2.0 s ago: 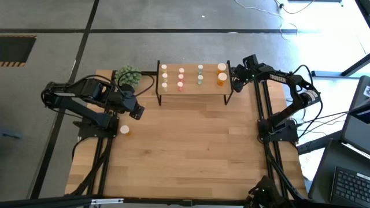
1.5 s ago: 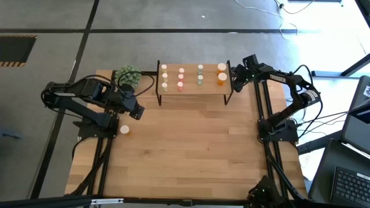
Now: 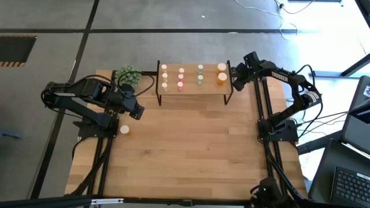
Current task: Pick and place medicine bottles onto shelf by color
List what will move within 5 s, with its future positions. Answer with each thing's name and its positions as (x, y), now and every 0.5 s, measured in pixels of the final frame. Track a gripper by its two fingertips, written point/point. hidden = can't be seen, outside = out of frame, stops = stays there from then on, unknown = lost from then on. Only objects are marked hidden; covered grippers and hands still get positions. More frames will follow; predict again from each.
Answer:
small green bottle with white cap: hidden hidden hidden hidden (217, 74) (202, 87) (198, 88) stops
robot's left gripper: (133, 107)/(140, 110) (133, 107)/(140, 110) (133, 106)/(140, 110) (135, 104)/(142, 108) (143, 97)/(150, 103) stops
robot's right gripper: (236, 83)/(239, 80) (239, 74)/(241, 72) (243, 65)/(246, 63) (237, 60)/(239, 56) (219, 74)/(220, 69) (201, 88)/(201, 84) stops

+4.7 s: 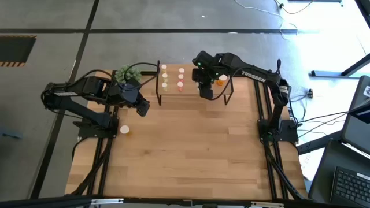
robot's left gripper: (144, 97)/(150, 102) (144, 97)/(150, 102) (144, 97)/(150, 102) (144, 97)/(150, 102) (144, 97)/(150, 102) (144, 98)/(150, 103) (142, 100)/(148, 106) (132, 107)/(139, 110) (123, 119)/(131, 122) (120, 124)/(128, 127) (120, 123)/(128, 127)
robot's right gripper: (199, 88)/(199, 83) (198, 90)/(198, 86) (199, 90)/(199, 86) (200, 90)/(200, 84) (200, 90)/(200, 84) (202, 88)/(202, 82) (206, 89)/(207, 83) (212, 83)/(213, 76) (213, 87)/(213, 81) (218, 99)/(215, 93) (218, 99)/(216, 92)

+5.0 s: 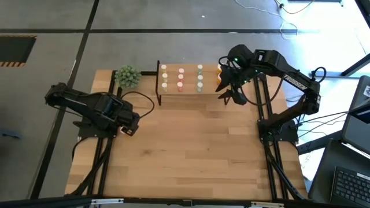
robot's left gripper: (120, 123)/(128, 127) (121, 123)/(128, 128) (119, 122)/(126, 128) (119, 122)/(127, 130) (120, 126)/(128, 135) (122, 126)/(129, 135) (124, 124)/(131, 134) (123, 125)/(131, 134) (123, 127)/(130, 135) (126, 129)/(130, 135) (134, 131)/(138, 137)

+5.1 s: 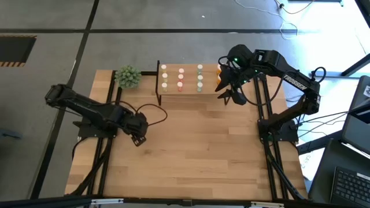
orange bottle with white cap: hidden (156, 126) (172, 124) (177, 121) (181, 118) (183, 117) (186, 112) (185, 110) stops
robot's left gripper: (136, 131)/(140, 136) (151, 121)/(154, 127) (169, 119)/(171, 126) (178, 117)/(180, 124) (180, 112)/(183, 119) (180, 112)/(183, 119) (182, 106)/(185, 113) (183, 103)/(185, 111) stops
robot's right gripper: (218, 98)/(215, 92) (218, 98)/(215, 92) (215, 96)/(213, 90) (214, 98)/(211, 91) (211, 108)/(209, 102) (207, 110)/(204, 102) (201, 111)/(198, 102) (191, 115)/(188, 107) (187, 116)/(184, 107) stops

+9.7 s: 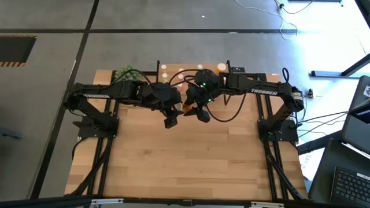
robot's left gripper: (183, 104)/(184, 112) (183, 104)/(184, 113) (183, 103)/(184, 113) (184, 103)/(185, 113) (184, 103)/(185, 112) (184, 103)/(185, 112) (182, 105)/(182, 114) (182, 103)/(181, 113) (182, 101)/(180, 113) (182, 101)/(180, 113) (180, 96)/(180, 107)

